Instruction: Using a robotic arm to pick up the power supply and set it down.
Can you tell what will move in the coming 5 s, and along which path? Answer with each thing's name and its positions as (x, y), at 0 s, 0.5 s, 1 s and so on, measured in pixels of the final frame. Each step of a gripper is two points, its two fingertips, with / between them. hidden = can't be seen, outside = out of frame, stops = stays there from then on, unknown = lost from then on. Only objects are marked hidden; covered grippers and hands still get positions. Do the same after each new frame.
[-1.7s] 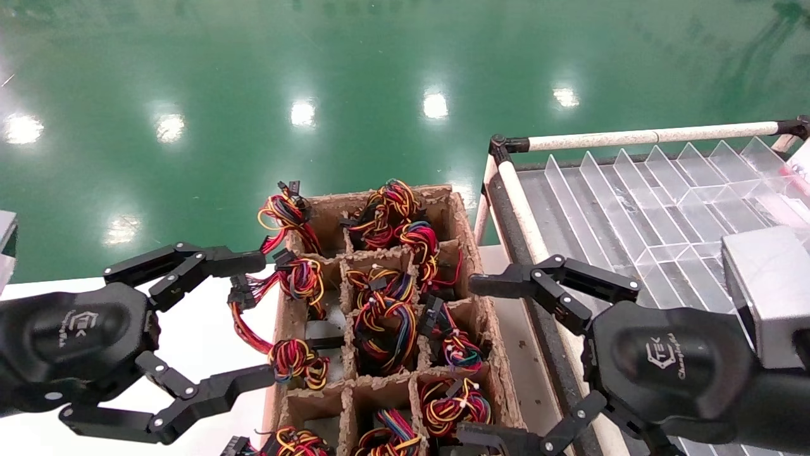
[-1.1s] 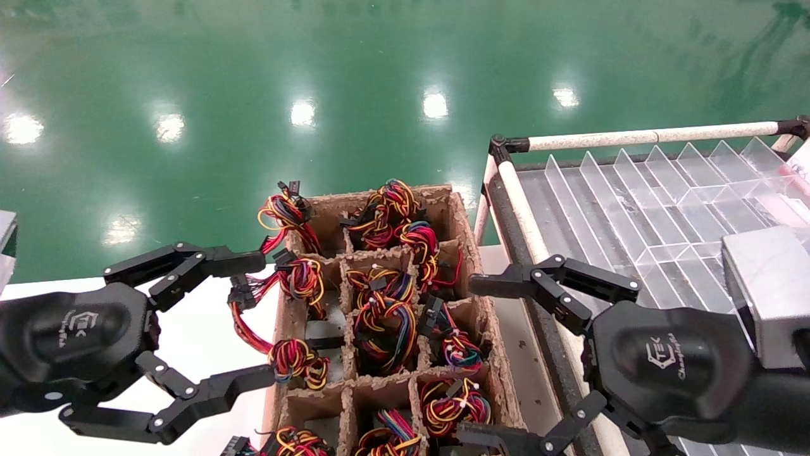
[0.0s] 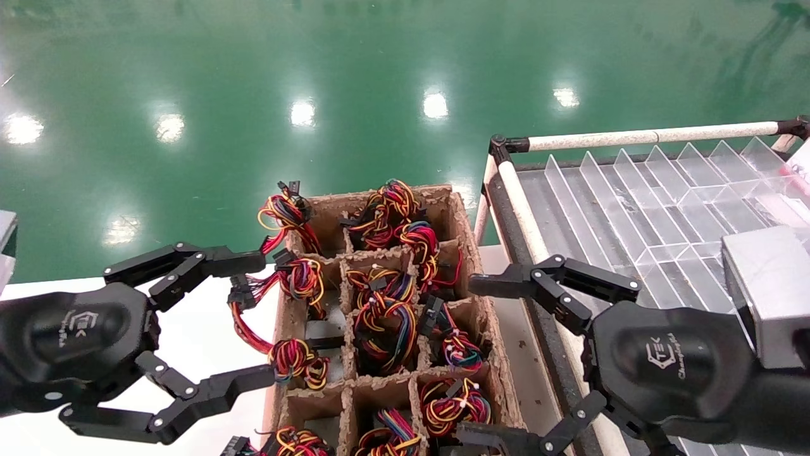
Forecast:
robot's left gripper: (270, 369)/(263, 257) (270, 369)/(263, 257) (270, 369)/(263, 257) (270, 369)/(263, 257) (270, 369)/(263, 257) (276, 359)/(269, 263) (286, 334)/(281, 278) (290, 312)/(288, 296) stops
robot's right gripper: (484, 417)/(488, 303) (484, 417)/(488, 303) (484, 417)/(488, 303) (484, 417)/(488, 303) (484, 417)/(488, 303) (484, 417)/(488, 303) (479, 421)/(486, 319) (483, 438)/(488, 357) (478, 439)/(482, 368) (482, 436)/(485, 390) (474, 426)/(476, 411)

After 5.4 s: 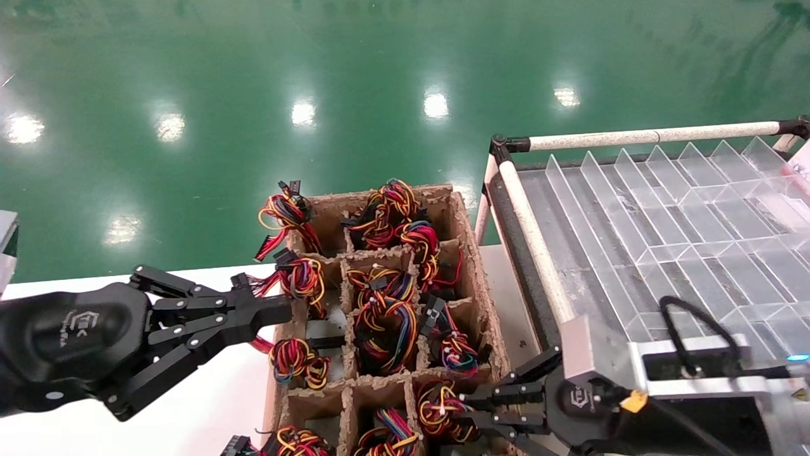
grey power supply with coloured cables: (453, 418) (474, 314) (496, 210) (519, 128) (551, 134) (574, 118) (565, 111) (548, 123) (543, 137) (537, 145) (529, 144)
robot's right gripper: (472, 407)/(472, 398) (501, 296)/(502, 288) (542, 122)/(544, 115) (558, 40)/(560, 34) (578, 38)/(581, 33) (601, 29)/(604, 24) (594, 25)/(597, 21) (559, 45)/(561, 40) (537, 79)/(539, 75) (531, 81)/(534, 76) (516, 83)/(525, 66)

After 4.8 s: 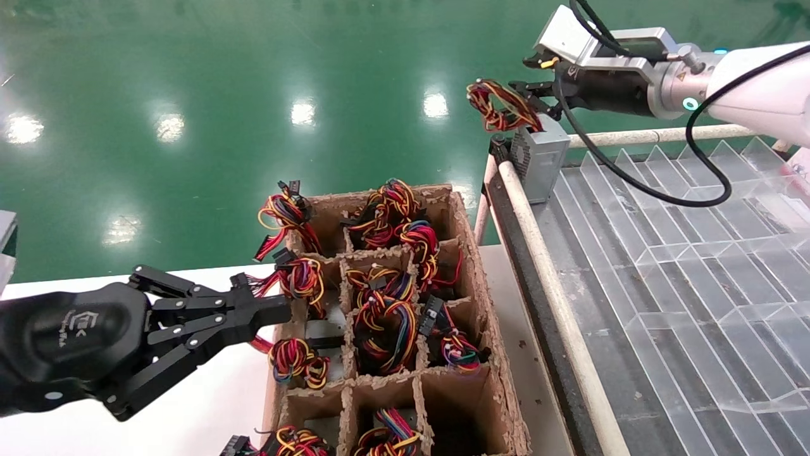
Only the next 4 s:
robot's left gripper: (290, 307)/(289, 301) (290, 307)/(289, 301) (290, 307)/(289, 301) (289, 318)/(287, 291) (284, 342)/(278, 273) (273, 364)/(266, 260) stops
robot's right gripper: (525, 80)/(531, 70) (502, 90)/(518, 60) (493, 115)/(521, 71) (489, 156)/(520, 104) (483, 239)/(508, 173) (483, 404)/(489, 294) (485, 436)/(487, 315) (484, 420)/(488, 305) (484, 416)/(488, 302)

